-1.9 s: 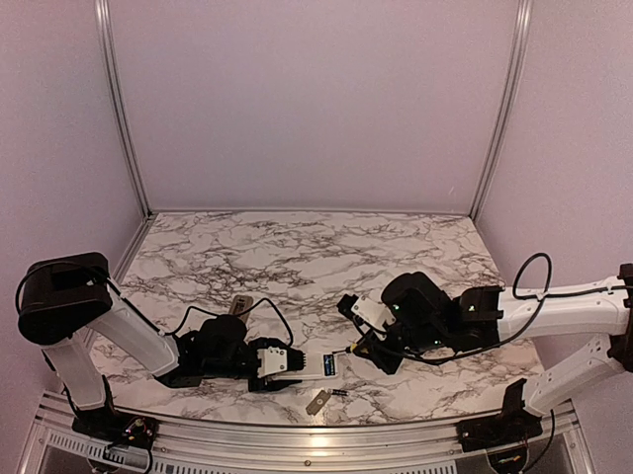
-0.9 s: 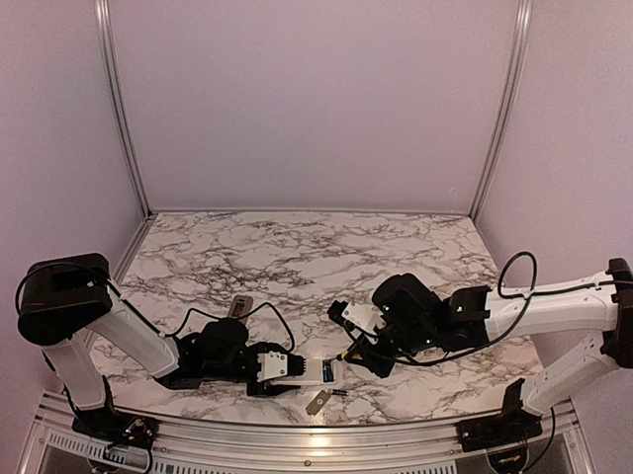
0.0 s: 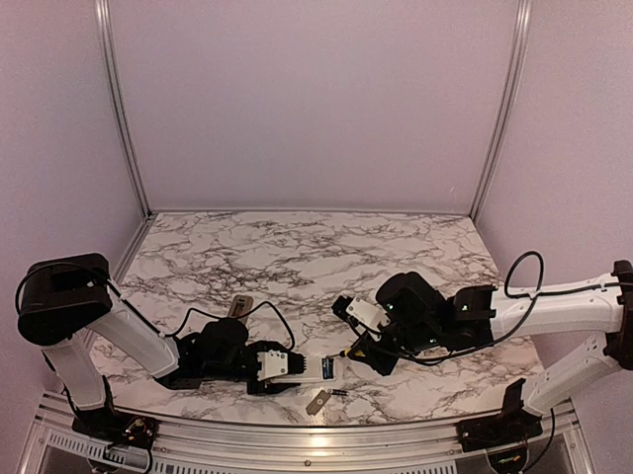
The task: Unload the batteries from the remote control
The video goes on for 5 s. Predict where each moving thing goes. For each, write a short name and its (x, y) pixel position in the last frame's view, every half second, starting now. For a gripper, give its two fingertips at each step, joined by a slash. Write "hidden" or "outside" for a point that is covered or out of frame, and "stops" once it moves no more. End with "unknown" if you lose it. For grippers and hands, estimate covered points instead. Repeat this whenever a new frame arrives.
white remote control: (302, 369) (301, 367) (301, 363) (301, 359) (301, 355) (299, 354) (297, 351) stops
yellow-handled screwdriver: (357, 353) (360, 349) (364, 344) (368, 339) (377, 325) (379, 321) (376, 331) (367, 341) (361, 346) (358, 346) (356, 345)
blue battery: (325, 368) (324, 364) (323, 359) (323, 354) (322, 350) (321, 348) (319, 345) stops
black battery: (330, 368) (332, 357) (336, 340) (339, 323) stops
robot's left gripper: (296, 356)/(298, 382) (295, 349)/(298, 375) (294, 346)/(298, 371) (294, 346)/(298, 371) (293, 343)/(298, 369) (291, 343)/(296, 368) (289, 339)/(295, 364) stops
robot's right gripper: (349, 356)/(352, 352) (352, 358)/(355, 354) (355, 356)/(358, 352) (360, 344)/(364, 340) (370, 327)/(375, 323) (373, 323)/(377, 319) (372, 330)/(377, 327) (362, 341)/(366, 338) (356, 348)/(360, 345) (352, 348)/(356, 345) (350, 346)/(354, 343)

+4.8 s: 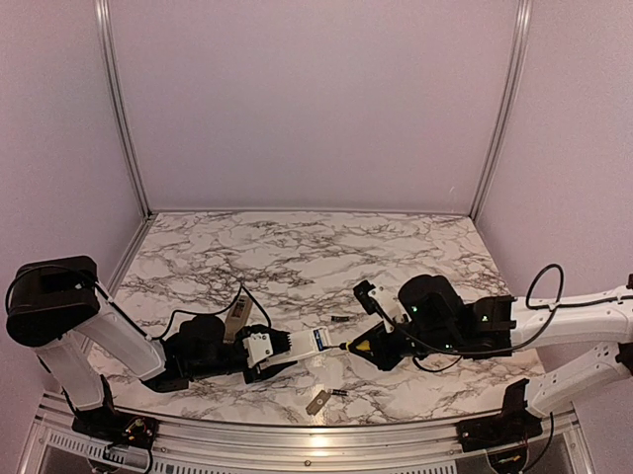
white remote control: (296, 347) (295, 347) (295, 347) (295, 348) (295, 349) (295, 349) (295, 350) (295, 350) (295, 352) (294, 355) (294, 360)
blue battery: (318, 340) (317, 340) (316, 340) (317, 341) (318, 342) (318, 343) (317, 344) (316, 345) (317, 346) (318, 351) (327, 374)
robot's left gripper: (288, 336)/(295, 362) (287, 336)/(294, 362) (286, 336)/(293, 362) (287, 338)/(294, 363) (288, 338)/(294, 364) (288, 338)/(294, 364) (287, 339)/(294, 365) (287, 339)/(293, 365) (287, 341)/(294, 367) (288, 342)/(294, 368) (287, 350)/(291, 376)
robot's right gripper: (351, 347)/(355, 344) (348, 346)/(352, 343) (349, 345)/(352, 343) (352, 347)/(356, 344) (353, 345)/(356, 343) (352, 344)/(355, 343) (351, 345)/(354, 344) (348, 347)/(351, 344) (350, 334)/(353, 333) (353, 334)/(355, 334) (347, 348)/(349, 347)

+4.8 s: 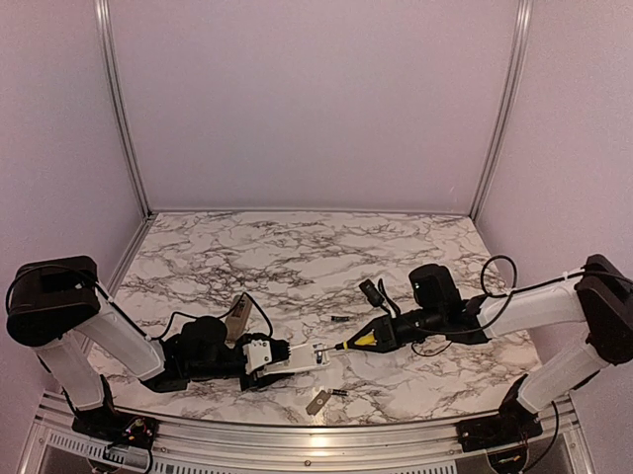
white remote control: (294, 359) (293, 360) (294, 356) (296, 349) (295, 335) (291, 302) (284, 297) (282, 304) (282, 308) (283, 314) (283, 314)
yellow-handled screwdriver: (352, 344) (350, 345) (356, 336) (363, 324) (375, 304) (397, 288) (413, 302) (417, 318) (411, 322) (397, 329) (396, 330)
blue battery: (319, 356) (342, 411) (359, 420) (372, 417) (377, 415) stops
robot's left gripper: (288, 347)/(293, 373) (286, 349)/(291, 375) (288, 346)/(293, 372) (288, 338)/(295, 364) (284, 327)/(294, 351) (275, 298)/(294, 314) (268, 300)/(290, 307) (268, 307)/(289, 312) (266, 308)/(292, 314) (261, 307)/(294, 315) (255, 297)/(291, 307)
robot's right gripper: (349, 344)/(351, 344) (347, 346)/(349, 345) (351, 340)/(353, 339) (358, 325)/(360, 324) (368, 305)/(372, 304) (393, 286)/(397, 285) (410, 301)/(415, 301) (414, 315)/(419, 315) (414, 319)/(423, 319) (412, 318)/(425, 319) (399, 291)/(434, 293)

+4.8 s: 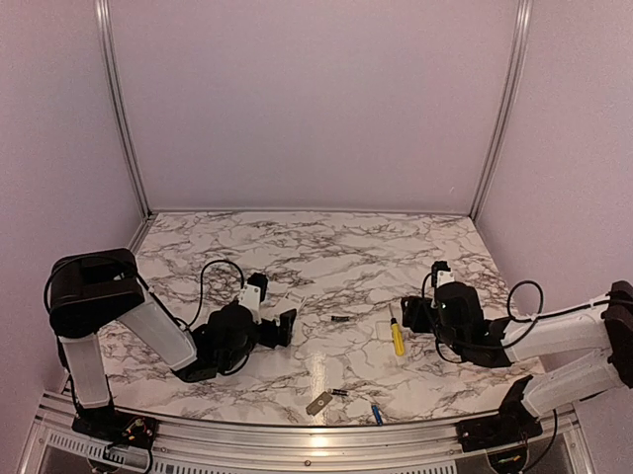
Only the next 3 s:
robot's left gripper: (258, 302)/(294, 312) (233, 281)/(272, 288) (149, 241)/(190, 234) (108, 255)/(144, 247) (118, 250)/(154, 247) (121, 248)/(155, 245) (121, 257)/(154, 255)
robot's right gripper: (403, 300)/(430, 302) (397, 271)/(434, 271) (392, 251)/(430, 246) (401, 245)/(440, 238) (405, 250)/(445, 243) (403, 256)/(442, 249) (403, 258)/(442, 250)

